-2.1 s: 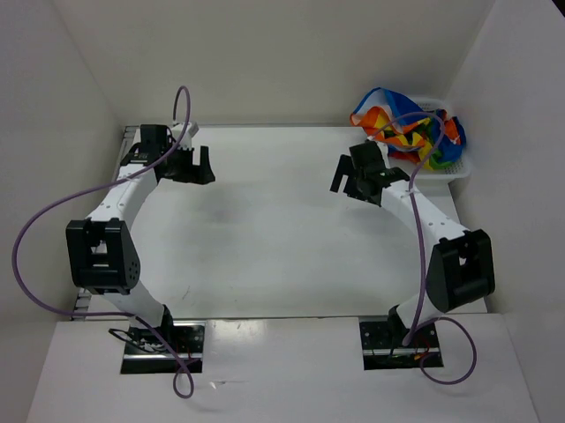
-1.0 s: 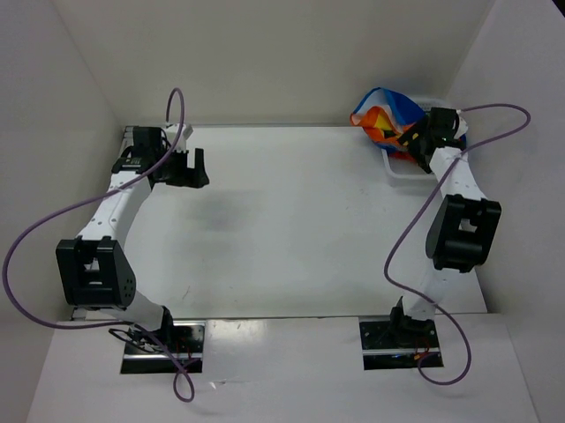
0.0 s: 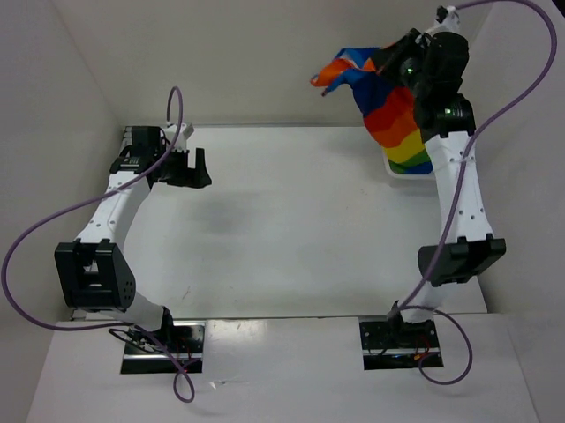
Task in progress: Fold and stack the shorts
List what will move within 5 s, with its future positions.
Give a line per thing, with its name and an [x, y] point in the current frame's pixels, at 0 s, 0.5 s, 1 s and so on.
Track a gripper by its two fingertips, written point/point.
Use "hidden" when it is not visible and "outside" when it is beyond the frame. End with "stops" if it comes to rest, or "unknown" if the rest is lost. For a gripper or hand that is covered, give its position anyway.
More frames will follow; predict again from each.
rainbow striped shorts: [389, 104] [299, 173] [279, 219] [279, 219] [279, 219] [278, 215] [274, 166] [274, 107] [272, 145] [258, 213] [264, 229]
robot's left gripper: [186, 178]/[210, 181] [143, 156]/[173, 156] [169, 193]/[193, 194] [207, 206]/[228, 210] [215, 199]/[236, 204] [238, 191]/[241, 191] [233, 130]/[233, 130] [173, 53]/[173, 53] [149, 38]/[149, 38] [184, 136]/[203, 138] [191, 193]/[200, 194]
robot's right gripper: [371, 54]/[371, 54] [247, 202]/[273, 197] [299, 187]/[325, 190] [348, 199]/[362, 209] [346, 193]/[369, 208] [349, 201]/[354, 204] [341, 136]/[341, 136] [364, 97]/[364, 97] [386, 102]/[386, 102] [334, 160]/[357, 171] [353, 208]/[353, 208]

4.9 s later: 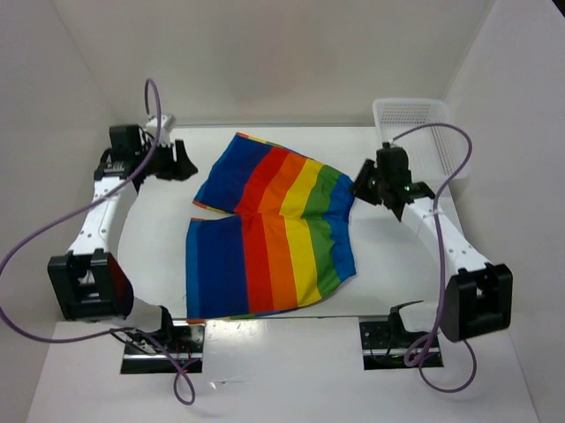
rainbow striped shorts: [264, 229] [264, 228] [264, 221] [263, 210] [263, 210] [263, 210] [263, 210] [263, 208] [264, 204] [265, 198] [262, 172]
robot's left gripper: [183, 168]/[197, 170] [224, 202]/[225, 202] [227, 193]/[228, 193] [212, 161]/[220, 162] [193, 214]/[210, 217] [193, 286]/[209, 289] [202, 308]/[216, 313] [212, 297]/[216, 298] [206, 270]/[206, 270] [207, 264]/[207, 264] [190, 197]/[190, 197]
robot's right gripper: [348, 190]/[356, 194] [342, 217]/[342, 217] [328, 193]/[328, 193] [316, 162]/[336, 173] [338, 197]/[360, 208] [340, 203]/[362, 216] [336, 205]/[358, 217] [333, 207]/[355, 218] [343, 222]/[363, 237] [336, 234]/[345, 243] [348, 178]/[348, 178]

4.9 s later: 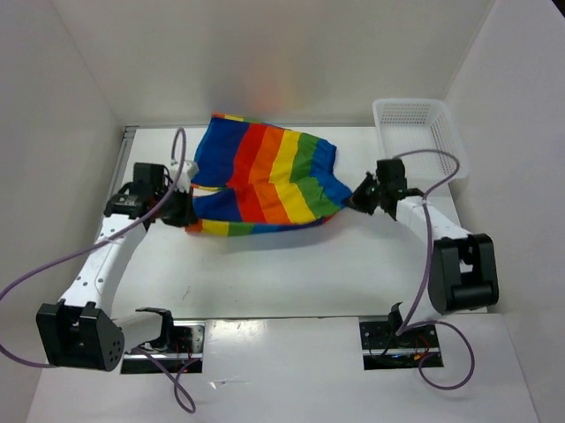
rainbow striped shorts: [261, 179] [267, 147] [241, 159] [241, 189] [248, 184] [249, 190] [253, 210] [257, 230] stops
robot's left gripper: [197, 220]/[197, 220] [141, 82]/[141, 82] [68, 66]/[68, 66] [153, 60]/[153, 60] [188, 85]/[188, 85] [190, 110]/[190, 110] [185, 170]/[185, 170] [178, 239]/[193, 243] [184, 268]/[201, 270] [192, 279]/[203, 279] [195, 276]/[202, 277]
robot's right gripper: [344, 202]/[344, 202] [362, 122]/[362, 122] [396, 131]/[396, 131] [350, 152]/[350, 152] [332, 150]/[332, 150] [331, 158]/[331, 158] [338, 185]/[338, 185] [341, 215]/[350, 221] [337, 227]/[350, 236] [340, 232]/[347, 237] [341, 221]/[341, 221]

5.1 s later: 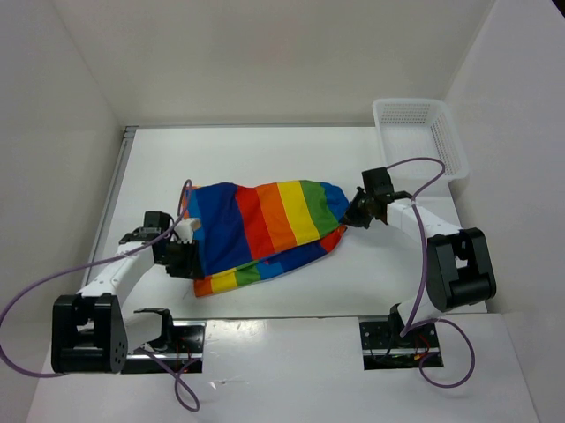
rainbow striped shorts: [260, 233] [260, 225] [263, 233] [263, 234] [264, 233] [266, 233] [266, 233] [265, 243] [265, 250] [265, 250] [260, 231]
robot's left gripper: [198, 277]/[204, 277] [197, 234]/[197, 234] [195, 254]/[195, 254] [196, 253]/[196, 253] [194, 245]/[194, 245] [194, 242]/[194, 242] [194, 242]/[194, 242] [193, 248]/[193, 248] [181, 268]/[206, 270] [199, 228]/[211, 229] [211, 200]/[221, 200]
robot's right gripper: [341, 221]/[341, 221] [341, 213]/[341, 213] [339, 223]/[349, 229] [340, 221]/[355, 232] [350, 223]/[350, 223] [346, 225]/[354, 230] [354, 228]/[354, 228] [350, 230]/[350, 230] [338, 245]/[360, 260] [335, 226]/[336, 226] [323, 217]/[324, 218]

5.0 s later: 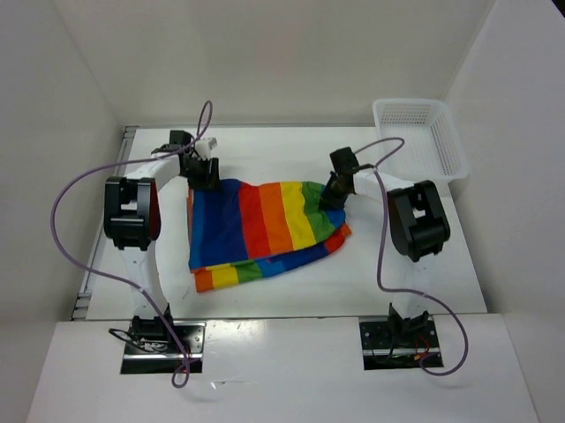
rainbow striped shorts: [260, 230] [257, 215] [257, 215] [257, 215] [257, 214] [257, 215] [261, 226] [261, 226] [261, 226] [255, 226] [253, 219]
robot's left gripper: [211, 190]/[222, 191] [192, 149]/[205, 150] [195, 246]/[209, 245] [194, 254]/[207, 254] [202, 257]/[202, 257] [211, 242]/[211, 242] [205, 279]/[224, 276] [203, 236]/[222, 234] [205, 241]/[222, 239] [210, 199]/[226, 198] [203, 165]/[221, 166]
robot's right gripper: [320, 207]/[321, 208] [322, 163]/[327, 166] [335, 197]/[350, 207] [333, 194]/[345, 202] [332, 193]/[341, 198] [336, 194]/[336, 194] [337, 185]/[341, 187] [329, 185]/[348, 198] [335, 202]/[335, 202] [322, 218]/[333, 228] [326, 188]/[347, 199]

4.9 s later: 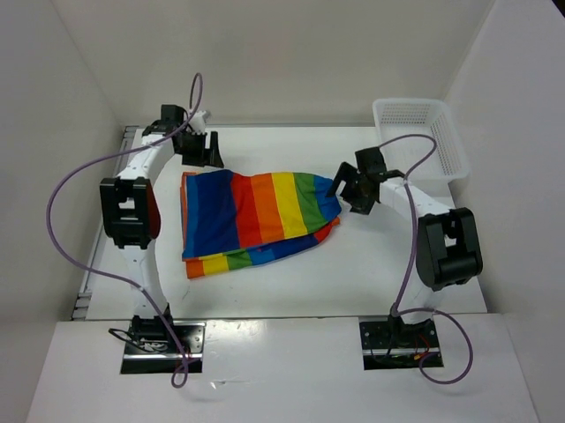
rainbow striped shorts: [253, 219] [253, 219] [262, 219] [287, 216] [288, 223] [287, 225] [285, 225] [284, 226] [284, 229] [286, 228] [293, 212]
robot's left gripper: [205, 165]/[223, 166] [199, 216]/[216, 215] [212, 229]/[228, 229] [236, 227]/[251, 230] [224, 226]/[240, 227] [222, 221]/[238, 222] [223, 219]/[238, 220] [223, 219]/[238, 220] [224, 218]/[239, 219] [224, 221]/[239, 221] [232, 219]/[246, 220]
robot's right gripper: [327, 197]/[350, 209] [324, 206]/[332, 209] [342, 198]/[342, 198] [359, 187]/[359, 187] [363, 223]/[372, 230] [351, 232]/[369, 249] [355, 234]/[371, 256] [356, 249]/[371, 272] [352, 257]/[364, 279] [356, 262]/[356, 262] [370, 213]/[370, 213]

